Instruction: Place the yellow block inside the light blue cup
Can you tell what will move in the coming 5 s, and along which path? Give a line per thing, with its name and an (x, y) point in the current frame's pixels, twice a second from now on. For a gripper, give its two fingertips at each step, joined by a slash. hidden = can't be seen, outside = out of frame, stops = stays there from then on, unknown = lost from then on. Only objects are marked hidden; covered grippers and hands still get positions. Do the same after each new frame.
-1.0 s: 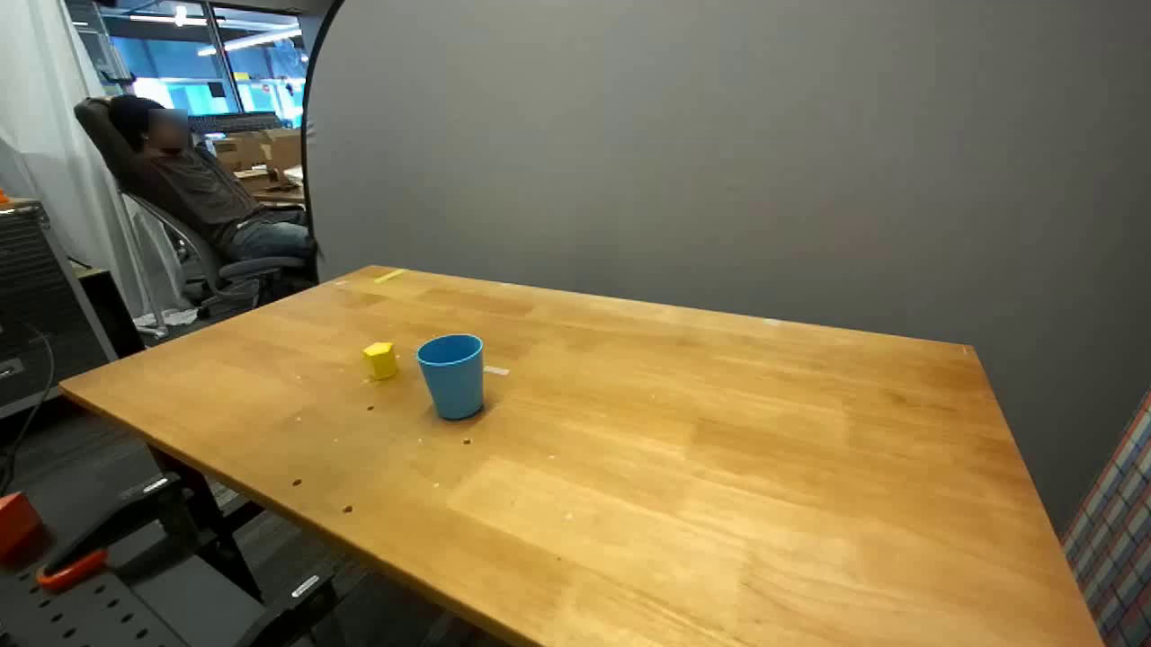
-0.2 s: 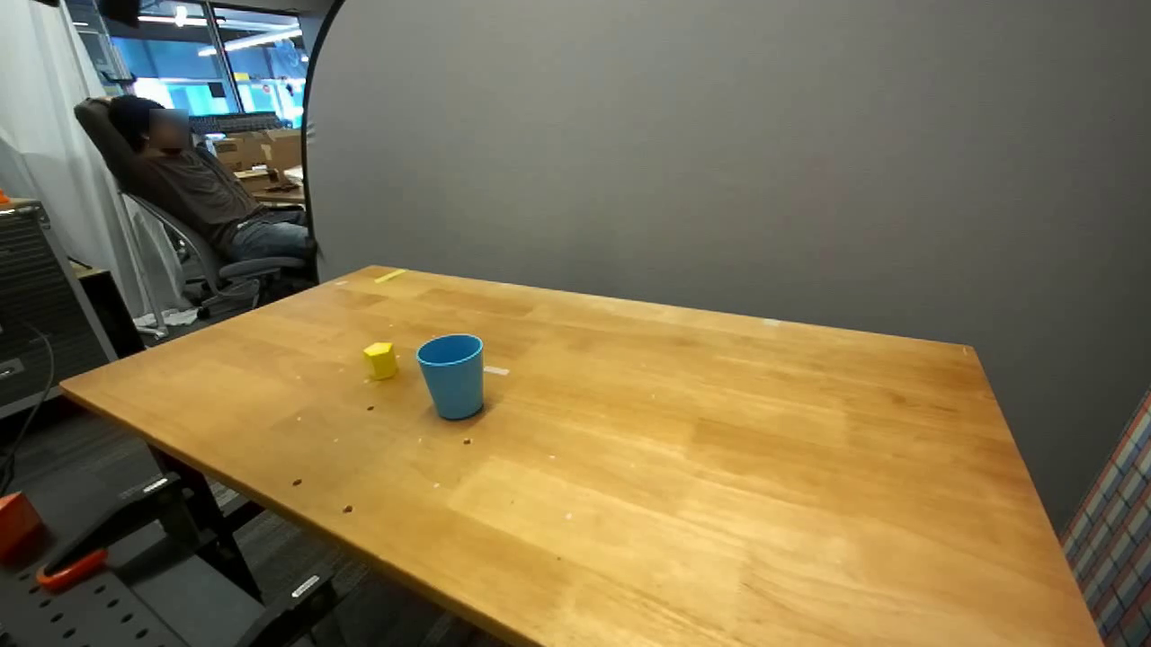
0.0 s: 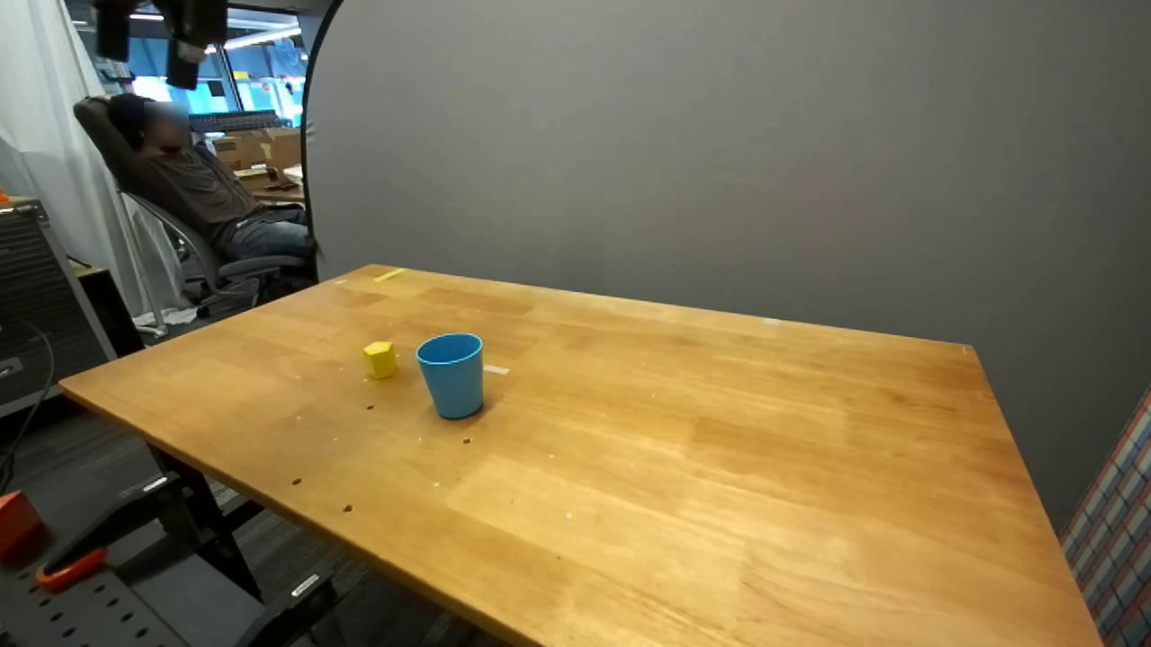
yellow hexagonal block: (379, 361) (379, 361) (379, 361) (379, 361) (379, 361) (380, 359) (381, 351) (387, 337) (415, 298) (433, 280) (433, 306)
gripper: (184, 89)/(120, 64) (242, 218)/(196, 190) (287, 286)/(250, 270) (340, 321)/(311, 315) (346, 352)/(319, 343) (380, 355)/(353, 347) (394, 366)/(374, 361) (402, 336)/(388, 333) (453, 242)/(443, 241) (424, 314)/(425, 308) (423, 340)/(427, 334)

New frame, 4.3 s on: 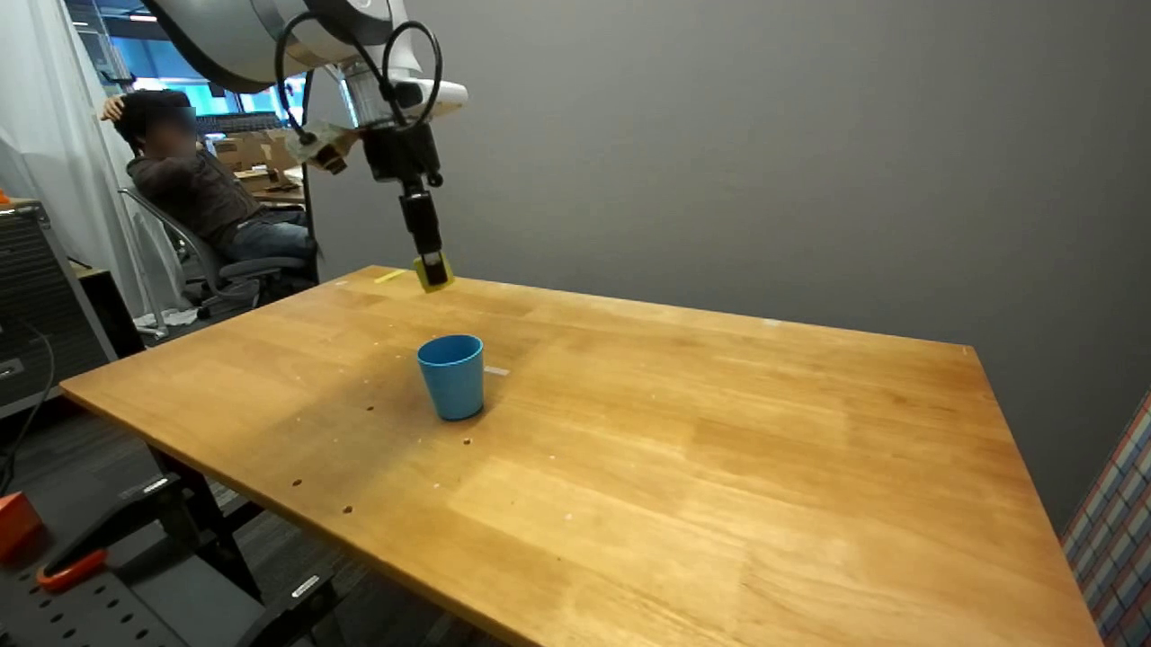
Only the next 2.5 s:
yellow hexagonal block: (433, 271) (433, 297) (432, 323) (432, 347) hidden hidden
gripper: (440, 284)/(437, 280) (418, 339)/(422, 333) (430, 342)/(434, 335) (436, 360)/(437, 351) (444, 338)/(439, 322) (416, 228)/(395, 208)

